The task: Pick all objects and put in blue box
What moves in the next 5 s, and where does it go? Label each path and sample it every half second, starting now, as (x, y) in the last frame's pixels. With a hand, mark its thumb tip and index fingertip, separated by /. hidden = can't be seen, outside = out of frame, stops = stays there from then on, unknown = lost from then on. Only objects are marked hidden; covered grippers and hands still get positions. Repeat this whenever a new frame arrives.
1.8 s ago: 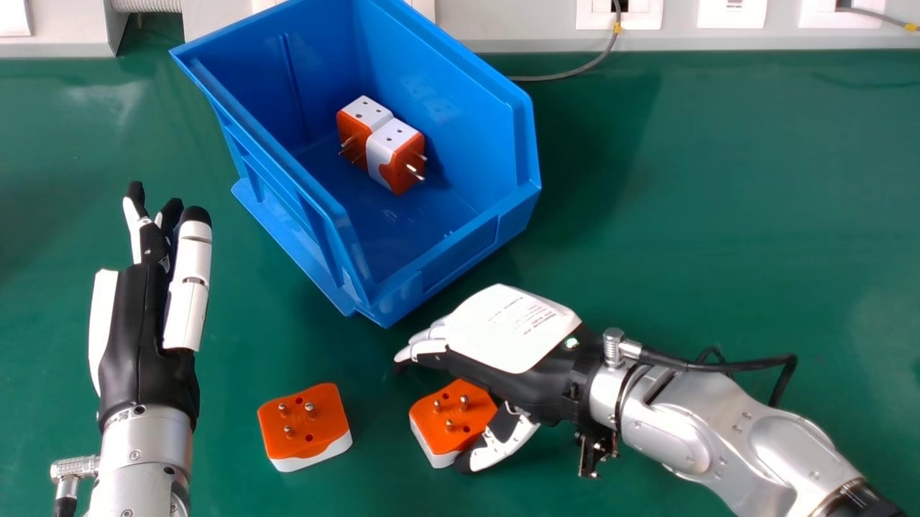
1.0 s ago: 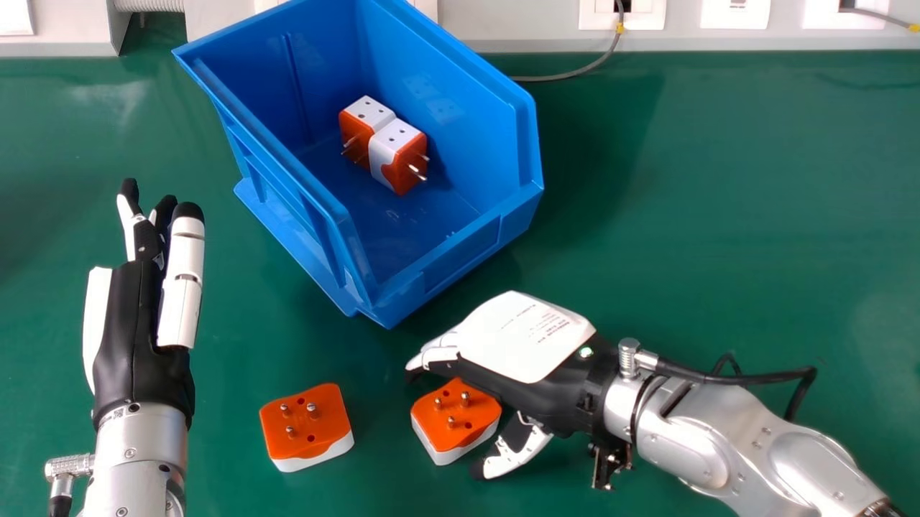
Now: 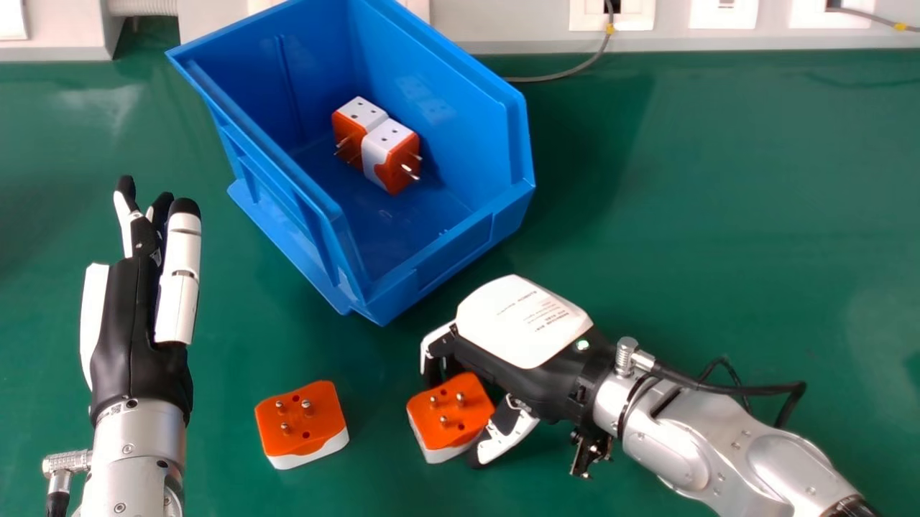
orange and white plug adapter: (450, 418) (452, 416) (459, 427) (478, 415) (483, 320) (437, 187) (385, 115) (361, 107) (351, 108) (344, 144) (340, 173)
right robot hand: (473, 458)/(433, 381) (476, 458)/(438, 381) (478, 472)/(448, 388) (490, 466)/(475, 373) (484, 380)/(486, 276) (434, 249)/(445, 140) (382, 171)/(395, 73) (356, 157)/(373, 71) (346, 158)/(361, 73) (330, 142)/(381, 29) (345, 133)/(417, 0)

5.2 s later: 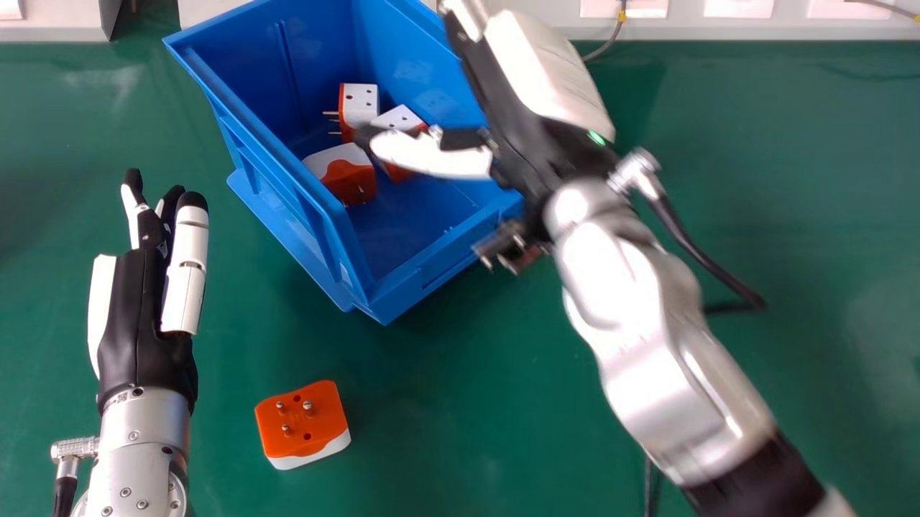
left robot hand: (194, 198)/(132, 175) (193, 198)/(132, 175) (185, 202)/(124, 180) (177, 206)/(117, 184) (177, 207)/(116, 185) (175, 208)/(114, 188) (175, 206)/(114, 186) (177, 203)/(115, 182) (181, 199)/(119, 178) stops
right robot hand: (361, 135)/(431, 0) (459, 375)/(477, 180) (413, 439)/(407, 294) (368, 504)/(336, 408) (322, 516)/(286, 430) (307, 516)/(279, 383) (305, 516)/(283, 355) (306, 507)/(283, 341) (311, 495)/(281, 343) (316, 490)/(277, 361) (313, 490)/(276, 380)

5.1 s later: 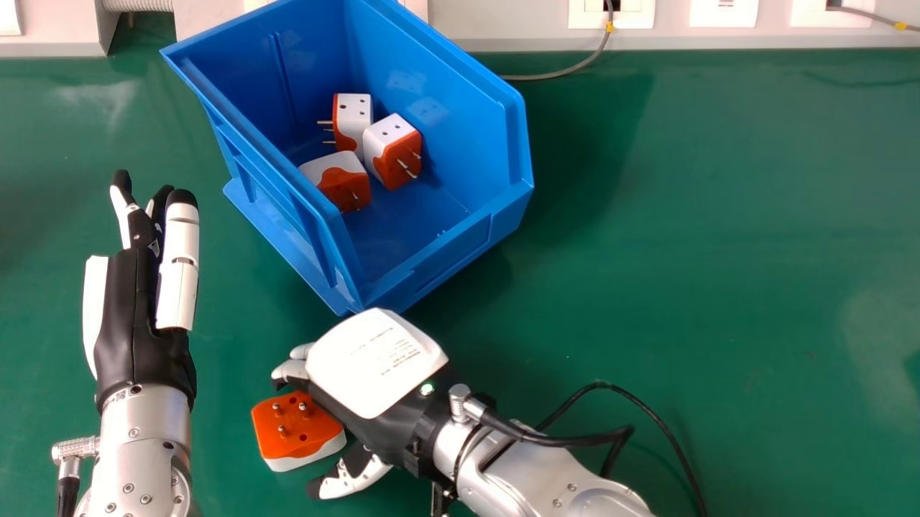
orange and white plug adapter: (303, 427) (295, 430) (297, 439) (309, 444) (319, 453) (345, 471) (432, 456) (489, 341) (458, 201) (391, 113) (374, 105)
right robot hand: (312, 490)/(276, 383) (310, 491)/(268, 399) (307, 489)/(264, 417) (318, 496)/(280, 420) (325, 507)/(290, 425) (349, 516)/(311, 442) (416, 508)/(395, 424) (463, 400)/(451, 304) (432, 260)/(419, 163) (367, 172)/(354, 84) (355, 154)/(342, 76)

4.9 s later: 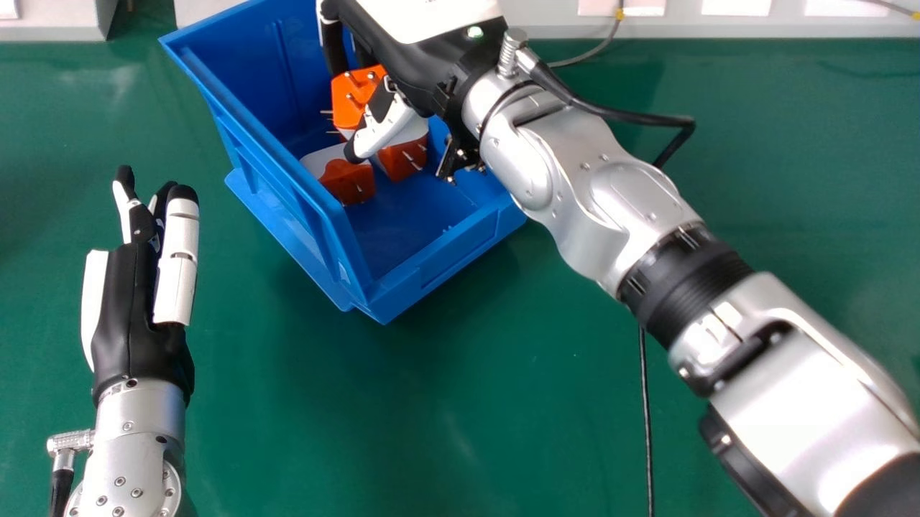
orange and white plug adapter: (335, 177) (335, 177) (335, 177) (335, 177) (335, 177) (306, 164) stops
orange and white plug adapter: (369, 102) (391, 115) (390, 119) (372, 136) (354, 152) (390, 203) stops
left robot hand: (184, 191)/(125, 172) (180, 192)/(122, 174) (183, 188)/(125, 169) (189, 187)/(131, 169) (195, 187)/(137, 169) (197, 187)/(138, 168) (198, 188)/(141, 169) (195, 187)/(138, 167) (191, 191)/(135, 171) (190, 218)/(132, 189) (191, 238)/(131, 201)
right robot hand: (351, 152)/(339, 75) (372, 162)/(354, 82) (371, 165)/(352, 83) (332, 146)/(318, 43) (293, 128)/(283, 3) (270, 105)/(282, 0) (270, 88)/(295, 0) (406, 154)/(456, 24) (548, 215)/(618, 72) (607, 241)/(657, 138) (632, 258)/(663, 175)

